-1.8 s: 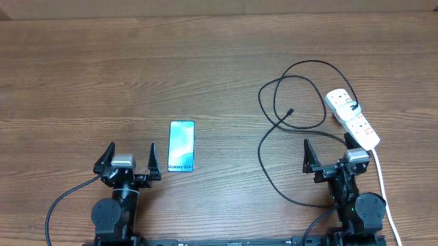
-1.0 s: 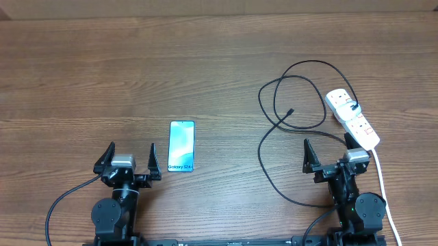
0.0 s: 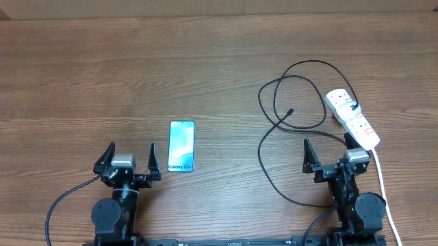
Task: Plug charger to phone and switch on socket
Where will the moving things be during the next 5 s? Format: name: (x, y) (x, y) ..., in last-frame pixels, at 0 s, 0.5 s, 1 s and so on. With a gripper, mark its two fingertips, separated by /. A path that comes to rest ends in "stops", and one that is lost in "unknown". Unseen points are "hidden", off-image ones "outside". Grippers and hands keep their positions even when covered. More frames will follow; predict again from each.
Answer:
robot's left gripper: (114, 144)/(152, 144) (114, 144)/(152, 144) (114, 144)/(152, 144) (114, 144)/(152, 144) (118, 143)/(155, 144) (97, 123)/(140, 124) (126, 61)/(162, 63) (139, 81)/(170, 77) (155, 84)/(195, 85) (160, 114)/(196, 111) (161, 131)/(194, 127)

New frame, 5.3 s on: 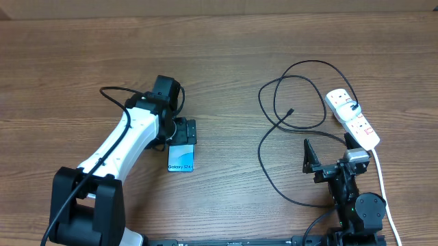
blue-screen Galaxy phone: (181, 146) (181, 146) (181, 146) (181, 146) (181, 146) (181, 146) (185, 145) (195, 140) (205, 136) (209, 119) (207, 109)
robot's left gripper: (159, 143)/(191, 140) (162, 144)/(194, 142) (165, 154)/(196, 153) (167, 154)/(194, 153) (166, 153)/(197, 152) (167, 151)/(194, 150) (169, 151)/(192, 150) (183, 152)/(205, 149) (194, 145)/(215, 141) (202, 126)/(219, 118) (201, 111)/(213, 99)

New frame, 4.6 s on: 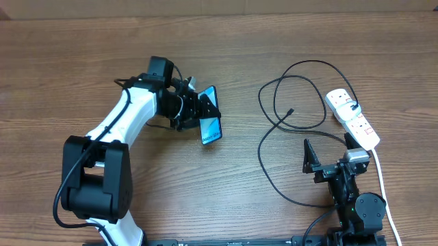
blue-screen Galaxy phone: (209, 115) (206, 107) (203, 99) (201, 92) (201, 90) (201, 86) stops
robot's left gripper: (202, 123)/(218, 113) (200, 109)/(211, 97) (196, 101)/(205, 88) (196, 101)/(205, 88) (197, 100)/(205, 86) (198, 96)/(206, 82) (198, 95)/(206, 80) stops
robot's right gripper: (308, 140)/(344, 135) (307, 140)/(344, 134) (267, 198)/(282, 160) (275, 171)/(300, 142) (272, 119)/(292, 101) (260, 111)/(270, 92) (227, 122)/(257, 117) (208, 112)/(243, 115) (191, 111)/(225, 104) (191, 103)/(219, 96) (197, 96)/(215, 92)

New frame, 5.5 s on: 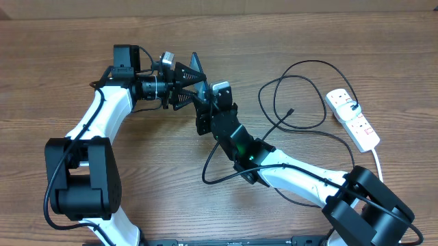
blue-screen Galaxy phone: (201, 83) (199, 83) (198, 82) (207, 80) (227, 78) (248, 76) (227, 72) (220, 76) (216, 87) (207, 86) (206, 87)
robot's left gripper: (199, 94)/(204, 77) (199, 94)/(203, 77) (197, 93)/(202, 76) (197, 95)/(203, 73) (184, 85)/(189, 65) (129, 104)/(145, 86) (164, 81)/(175, 63) (203, 97)/(206, 80) (203, 93)/(205, 74) (203, 89)/(205, 75) (203, 82)/(203, 79)
robot's right gripper: (197, 97)/(206, 94) (201, 95)/(204, 95) (203, 94)/(203, 94) (198, 96)/(199, 96) (233, 88)/(233, 88) (248, 76)/(248, 76) (233, 80)/(233, 80) (226, 84)/(226, 84) (224, 95)/(224, 95) (212, 93)/(212, 96) (210, 92)/(210, 94)

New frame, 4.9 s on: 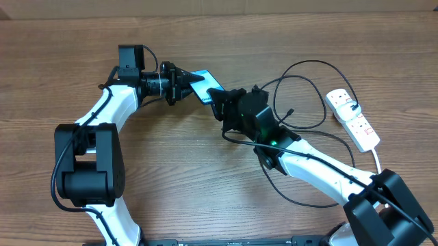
blue-screen Galaxy phone: (207, 87) (206, 85) (195, 84) (188, 84) (188, 84) (188, 84) (188, 84) (186, 76) stops
black charger cable: (305, 125) (305, 125) (305, 125) (305, 125) (304, 125) (304, 124) (305, 121) (300, 131) (287, 131) (281, 130) (280, 130)
robot's left gripper: (203, 84)/(204, 78) (200, 79)/(200, 78) (184, 75)/(184, 74) (184, 75)/(184, 75) (185, 75)/(185, 75) (185, 75)/(185, 75) (185, 75)/(185, 75) (184, 65)/(184, 65) (187, 64)/(187, 63) stops
robot's right gripper: (211, 92)/(211, 93) (214, 94)/(216, 111) (255, 99)/(268, 114) (281, 101)/(291, 112) (278, 116)/(286, 123) (277, 120)/(277, 120) (279, 101)/(279, 101) (247, 146)/(247, 146) (209, 142)/(209, 142) (203, 131)/(203, 131) (202, 132)/(202, 132)

